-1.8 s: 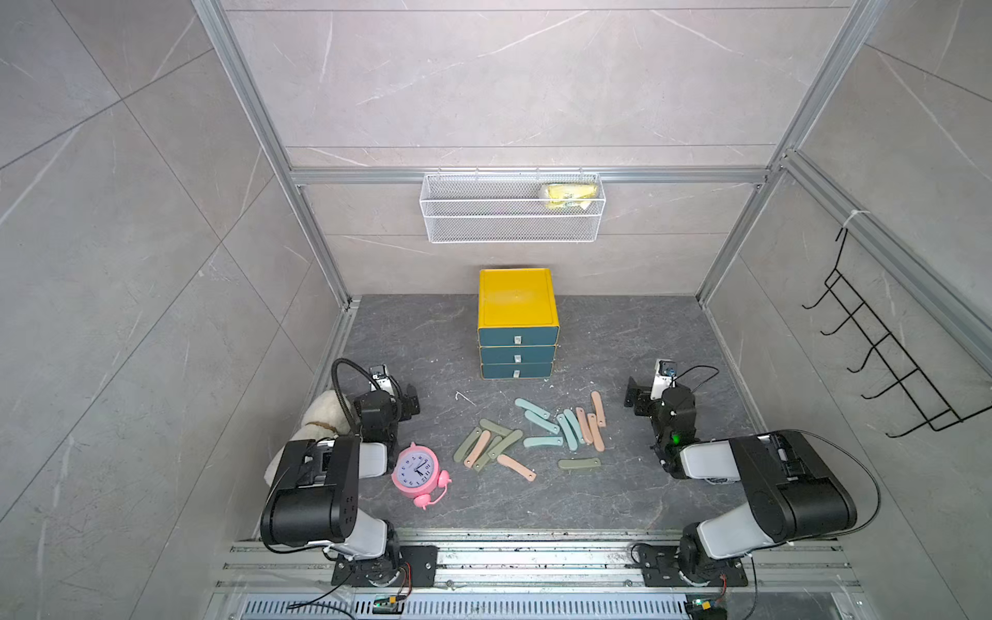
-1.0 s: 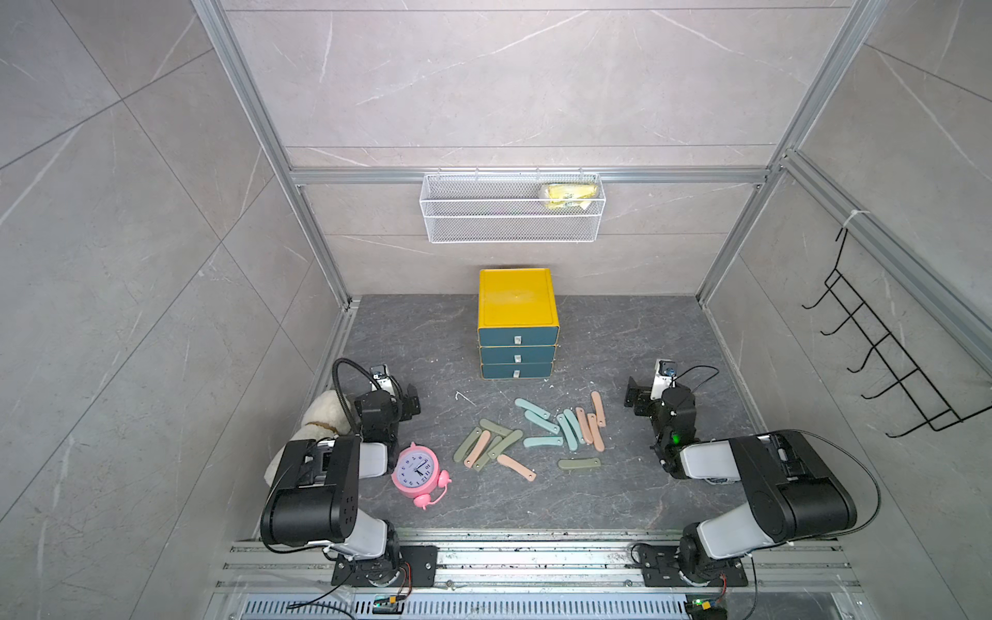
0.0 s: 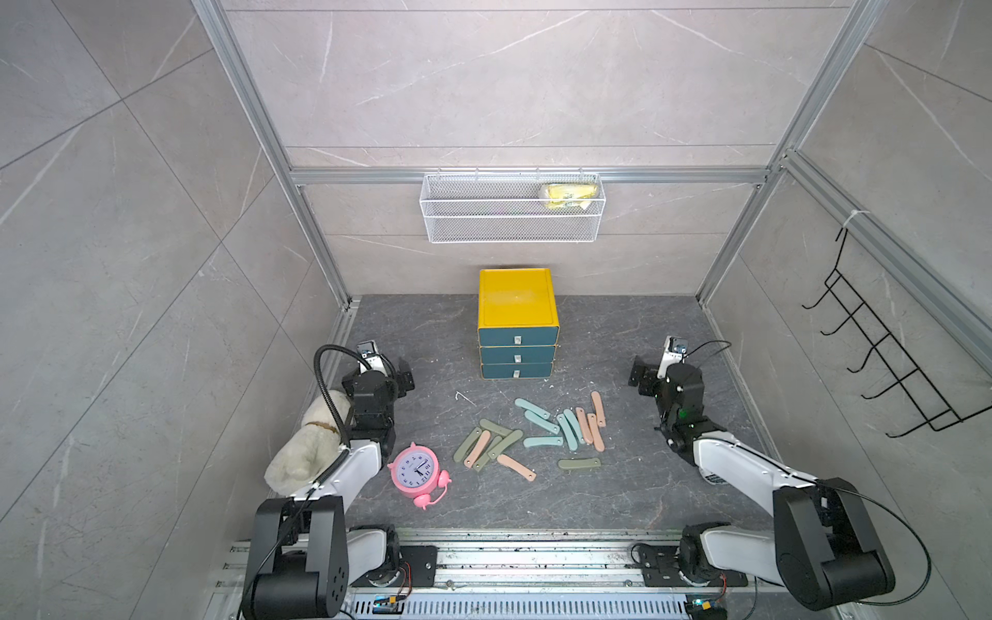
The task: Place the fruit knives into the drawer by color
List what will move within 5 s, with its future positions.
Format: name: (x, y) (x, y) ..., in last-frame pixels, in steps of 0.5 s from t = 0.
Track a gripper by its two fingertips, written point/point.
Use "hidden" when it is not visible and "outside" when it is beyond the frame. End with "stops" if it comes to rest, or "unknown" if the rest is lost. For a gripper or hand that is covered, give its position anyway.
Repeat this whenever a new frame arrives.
yellow drawer cabinet: (518, 321) (518, 321) (518, 321) (518, 321) (518, 321) (510, 320) (492, 319) (487, 319) stops
teal drawer: (518, 327) (518, 327) (518, 327) (518, 327) (518, 327) (512, 326) (497, 324) (494, 324) stops
robot's left gripper: (360, 369)/(400, 359) (358, 365)/(386, 337) (400, 349)/(425, 326) (456, 324)/(483, 310) (470, 317)/(496, 308) (472, 325)/(494, 319) (459, 331)/(482, 323) (444, 326)/(479, 314) (437, 327)/(474, 318) (436, 333)/(473, 325) (433, 319)/(469, 309)
robot's right gripper: (637, 358)/(677, 363) (651, 345)/(681, 364) (635, 346)/(659, 359) (576, 333)/(599, 342) (546, 308)/(570, 321) (531, 306)/(552, 319) (504, 285)/(523, 297) (510, 259)/(534, 271) (525, 321)/(545, 334) (511, 330)/(528, 345) (509, 322)/(521, 337)

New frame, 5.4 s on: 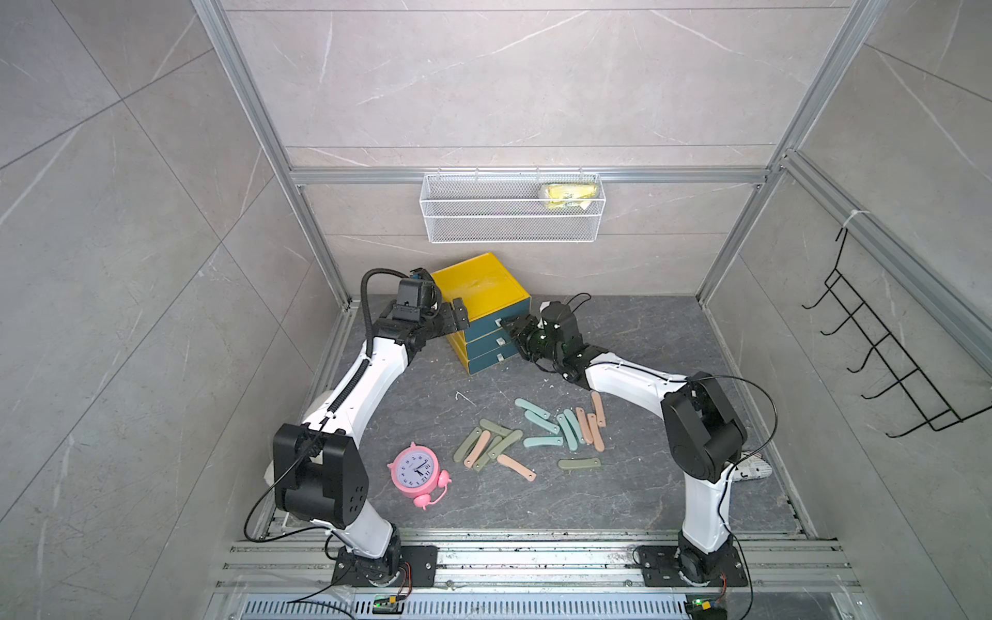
teal drawer: (490, 315) (490, 315) (492, 318) (498, 324) (504, 330) stops
robot's left gripper: (432, 322)/(467, 312) (431, 323)/(466, 312) (431, 319)/(465, 306) (433, 315)/(465, 302) (434, 315)/(466, 301) (434, 314)/(466, 300) (431, 314)/(463, 300) (414, 327)/(447, 310) (436, 378)/(460, 357) (443, 390)/(466, 369) (446, 395)/(468, 375)
robot's right gripper: (501, 321)/(510, 335) (497, 319)/(503, 328) (497, 322)/(497, 323) (507, 335)/(507, 336) (516, 347)/(516, 347) (522, 354)/(522, 355) (521, 352)/(532, 369) (536, 380)/(553, 390) (564, 434)/(591, 436) (581, 400)/(601, 403) (589, 400)/(609, 402)

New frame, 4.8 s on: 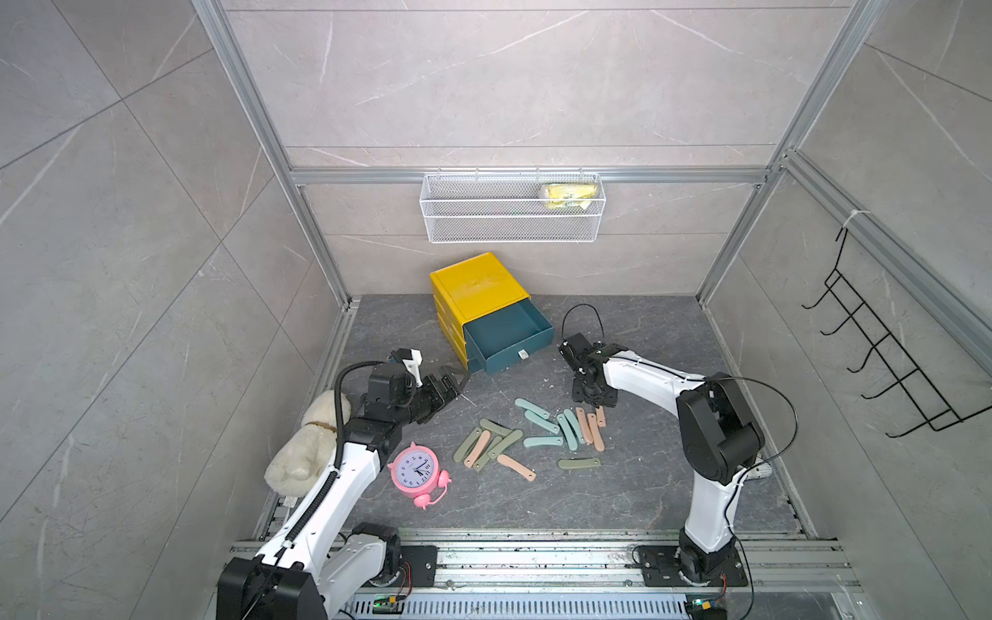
peach fruit knife: (598, 409) (598, 409) (600, 409) (600, 409) (600, 409) (601, 407) (590, 376) (530, 328) (512, 329) stops
robot's left gripper: (446, 395)/(468, 375) (446, 395)/(468, 375) (445, 397)/(468, 377) (445, 399)/(468, 378) (446, 398)/(469, 378) (448, 399)/(472, 379) (454, 401)/(479, 383) (465, 403)/(493, 392) (465, 406)/(494, 395) (465, 405)/(494, 396) (478, 408)/(507, 400)
robot's right gripper: (585, 396)/(606, 398) (591, 401)/(607, 404) (593, 401)/(609, 404) (592, 402)/(605, 405) (596, 403)/(604, 405) (598, 403)/(605, 405) (595, 368)/(603, 370) (522, 298)/(530, 299) (497, 309)/(509, 309) (493, 313)/(515, 312) (489, 317)/(514, 314)

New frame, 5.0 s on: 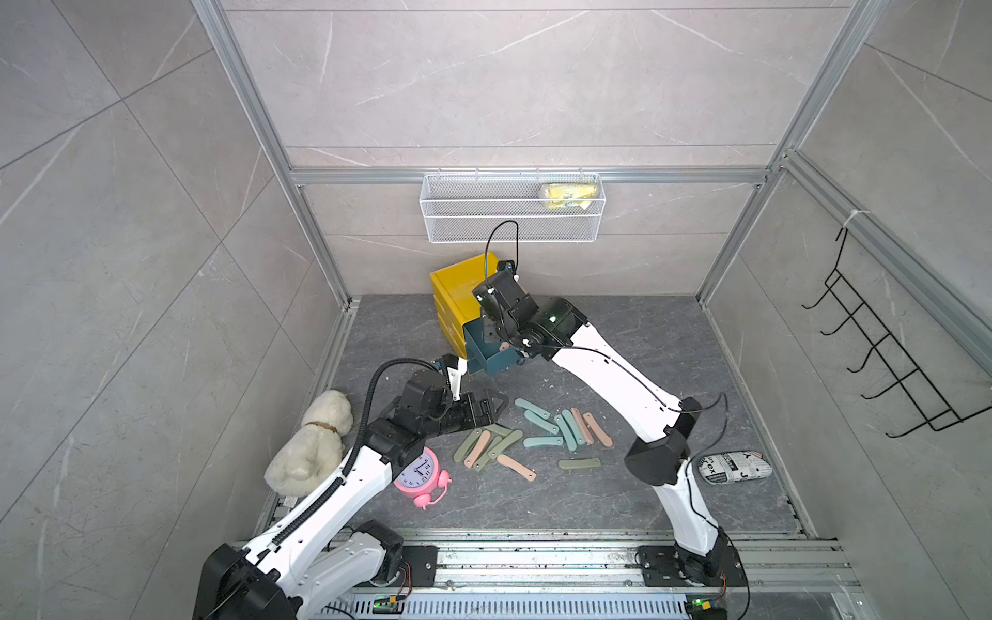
robot's left gripper: (478, 408)/(507, 400) (503, 405)/(536, 402) (541, 406)/(573, 409) (571, 404)/(598, 411) (579, 421)/(603, 428) (580, 420)/(599, 426) (587, 420)/(609, 431) (599, 428)/(620, 441) (591, 427)/(608, 438) (581, 421)/(599, 430) (582, 421)/(600, 432)
robot's right gripper: (489, 317)/(514, 315) (540, 339)/(568, 338) (603, 387)/(629, 392) (619, 400)/(646, 407) (633, 403)/(660, 412) (636, 405)/(663, 414) (637, 404)/(664, 414) stops

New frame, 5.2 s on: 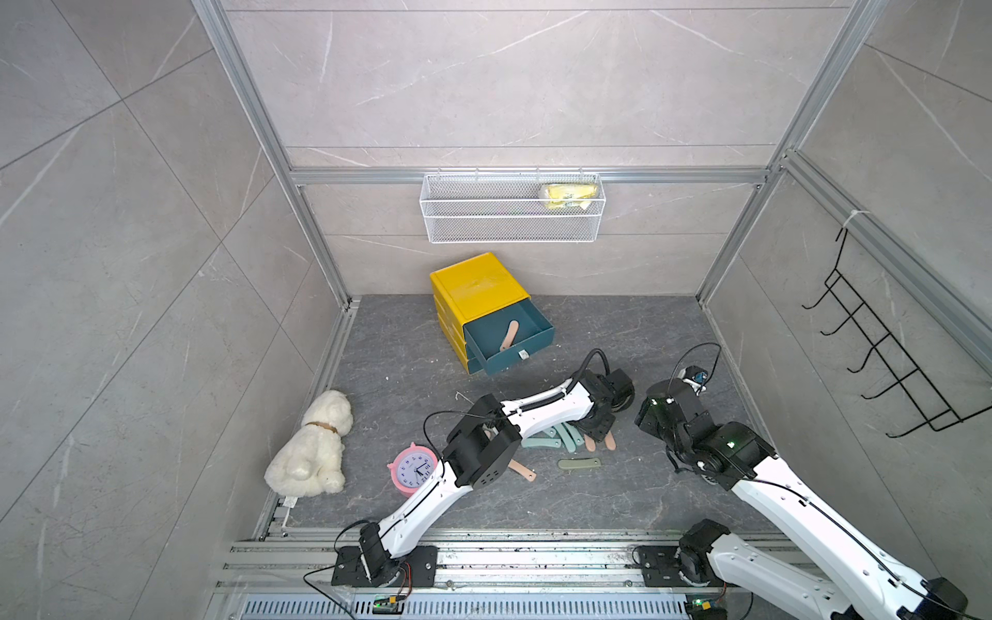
peach fruit knife: (587, 434) (584, 432) (584, 430) (586, 426) (588, 418) (588, 403) (555, 366) (509, 328) (503, 337) stops
robot's left gripper: (578, 423)/(595, 434) (582, 426)/(590, 431) (585, 424)/(593, 429) (592, 413)/(600, 418) (591, 408)/(600, 414) (592, 391)/(601, 396) (569, 350)/(579, 355) (504, 310)/(514, 312) (499, 321)/(518, 325) (493, 299)/(530, 305) (473, 335)/(512, 337)
robot's right gripper: (644, 403)/(670, 415) (642, 404)/(669, 415) (642, 404)/(668, 415) (642, 404)/(668, 415) (641, 402)/(667, 413) (642, 396)/(668, 408) (641, 396)/(667, 408) (638, 397)/(664, 409) (631, 400)/(657, 411) (615, 405)/(642, 415) (605, 422)/(628, 429)

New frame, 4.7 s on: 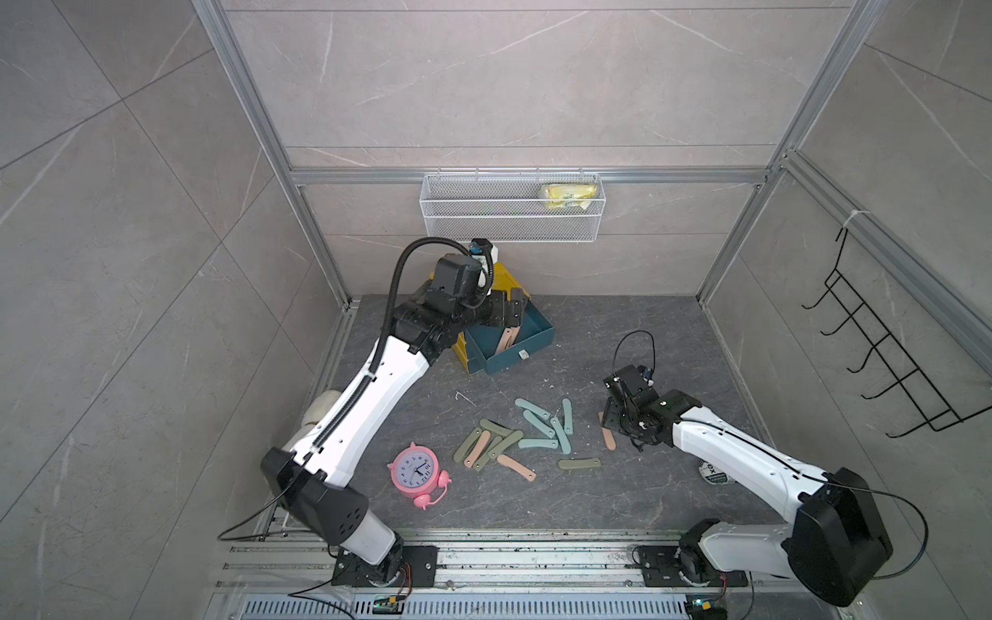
peach fruit knife: (606, 432) (607, 432) (609, 431) (595, 416) (557, 377) (519, 339) (511, 334) stops
robot's left gripper: (484, 296)/(526, 300) (467, 362)/(505, 361) (452, 372)/(491, 371) (447, 387)/(485, 381) (436, 399)/(475, 390) (430, 410)/(469, 401) (431, 413)/(470, 404) (452, 421)/(489, 415) (472, 440)/(500, 441) stops
robot's right gripper: (608, 415)/(634, 423) (603, 428)/(625, 434) (606, 428)/(617, 430) (606, 422)/(613, 423) (582, 349)/(590, 350) (510, 310)/(518, 310) (500, 306)/(518, 306) (513, 298)/(532, 298) (546, 347)/(567, 348) (553, 358)/(574, 359) (555, 361)/(577, 362)

